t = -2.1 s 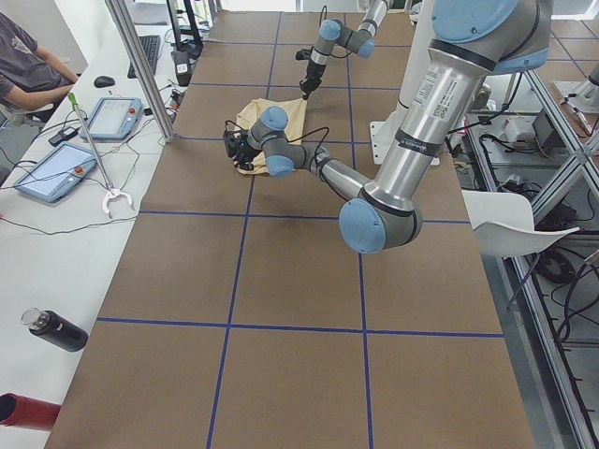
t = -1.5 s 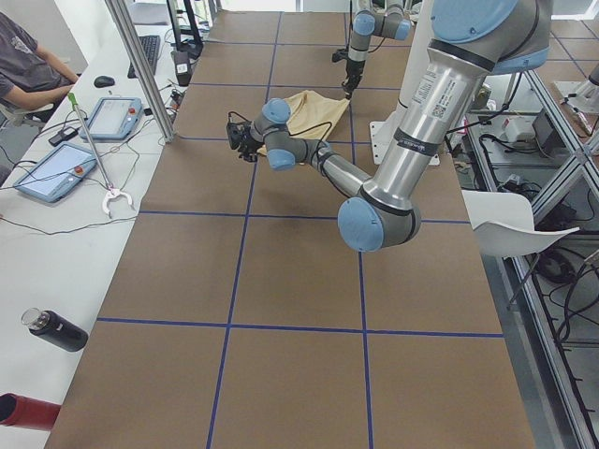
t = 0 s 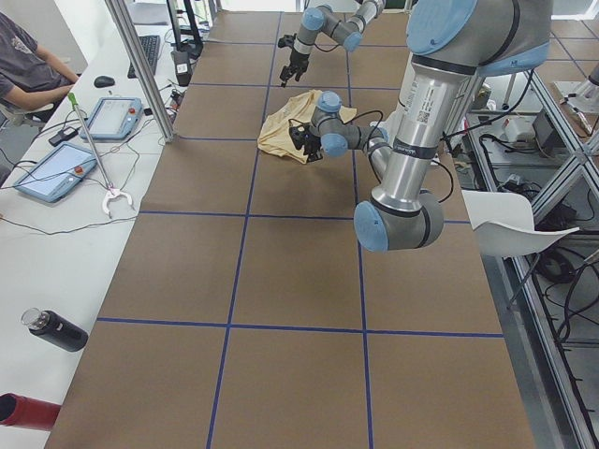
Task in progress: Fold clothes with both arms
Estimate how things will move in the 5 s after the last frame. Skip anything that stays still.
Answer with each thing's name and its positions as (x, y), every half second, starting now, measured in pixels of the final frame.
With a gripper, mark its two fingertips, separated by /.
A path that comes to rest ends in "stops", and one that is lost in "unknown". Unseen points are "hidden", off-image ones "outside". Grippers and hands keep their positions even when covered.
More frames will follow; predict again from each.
pale yellow shirt: (299, 125) (299, 125) (299, 125) (299, 125) (299, 125) (299, 126) (295, 129) (290, 134) (276, 146) (272, 149) (271, 150)
robot's left gripper: (308, 162)/(305, 155) (306, 162)/(303, 156) (305, 164)/(302, 158) (305, 165)/(302, 158) (305, 164)/(303, 159) (306, 162)/(305, 159) (301, 158)/(301, 158) (268, 160)/(268, 160) (228, 163)/(228, 163) (216, 166)/(216, 160) (225, 165)/(226, 158)
robot's right gripper: (284, 87)/(296, 82) (283, 89)/(295, 83) (283, 90)/(295, 84) (283, 90)/(295, 84) (283, 90)/(295, 84) (283, 90)/(295, 84) (282, 90)/(295, 84) (282, 90)/(294, 83) (282, 91)/(294, 84) (287, 99)/(299, 92) (302, 112)/(313, 106)

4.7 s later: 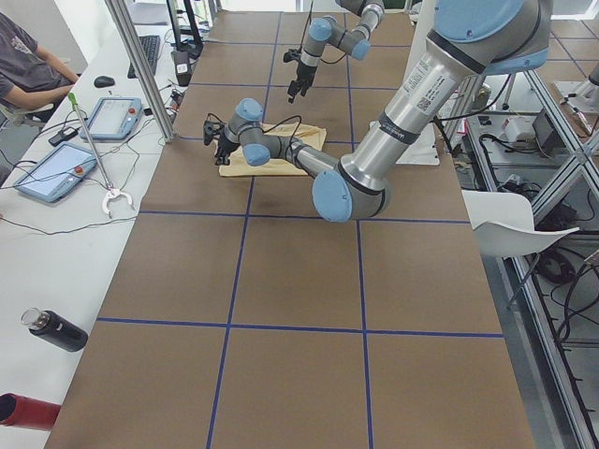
pale yellow shirt: (271, 150) (271, 150) (271, 150) (271, 150) (271, 150) (271, 149) (271, 149) (271, 149) (277, 148) (283, 146) (285, 146)
robot's left gripper: (217, 165)/(217, 158) (227, 165)/(227, 158) (228, 165)/(228, 157) (228, 163)/(228, 156) (228, 163)/(228, 155) (228, 162)/(228, 155) (228, 161)/(228, 154) (230, 155)/(230, 147) (247, 148)/(247, 140) (298, 153)/(295, 146) (331, 159)/(326, 152)
robot's right gripper: (291, 103)/(302, 97) (307, 116)/(319, 110) (311, 122)/(323, 117) (313, 130)/(324, 126) (314, 133)/(325, 128) (317, 132)/(322, 130) (320, 129)/(320, 129) (323, 123)/(324, 123) (333, 122)/(333, 122) (339, 120)/(339, 120) (340, 121)/(340, 120)

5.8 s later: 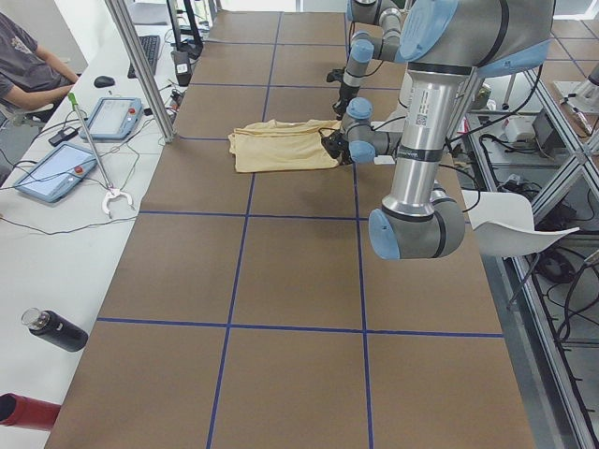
pale yellow shirt: (285, 146) (285, 146) (284, 146) (284, 145) (282, 145) (276, 145) (266, 146) (256, 147) (247, 148) (244, 149) (242, 150)
robot's left gripper: (341, 164)/(336, 157) (340, 165)/(335, 158) (338, 165)/(333, 159) (336, 162)/(336, 162) (338, 154)/(337, 154) (323, 146)/(323, 145) (280, 148)/(280, 148) (233, 158)/(233, 158) (218, 160)/(218, 160) (212, 165)/(212, 164) (209, 171)/(209, 170)
robot's right gripper: (339, 120)/(339, 120) (339, 120)/(339, 120) (339, 120)/(339, 120) (338, 120)/(338, 120) (335, 118)/(335, 118) (317, 110)/(317, 110) (280, 109)/(280, 109) (241, 115)/(241, 115) (233, 116)/(233, 116) (230, 119)/(231, 119) (224, 121)/(231, 118)

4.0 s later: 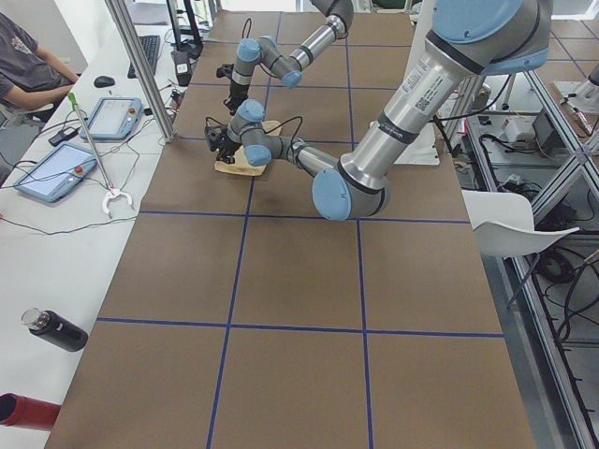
robot's left gripper: (219, 160)/(219, 160) (212, 164)/(212, 164) (209, 171)/(209, 170) (198, 176)/(196, 165) (208, 191)/(211, 179) (208, 235)/(222, 212) (204, 275)/(227, 251) (231, 291)/(250, 264) (250, 299)/(265, 270) (253, 295)/(268, 265) (254, 286)/(269, 257)
robot's right gripper: (233, 116)/(233, 116) (230, 119)/(231, 118) (225, 121)/(230, 118) (215, 106)/(229, 101) (234, 69)/(244, 62) (253, 23)/(257, 13) (276, 4)/outside (289, 5)/outside (295, 12)/(293, 4) stops

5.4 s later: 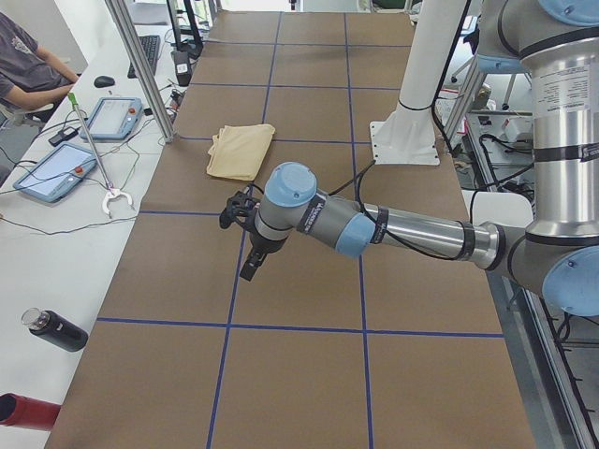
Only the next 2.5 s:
robot's left gripper: (248, 276)/(265, 248) (244, 258)/(262, 231) stops

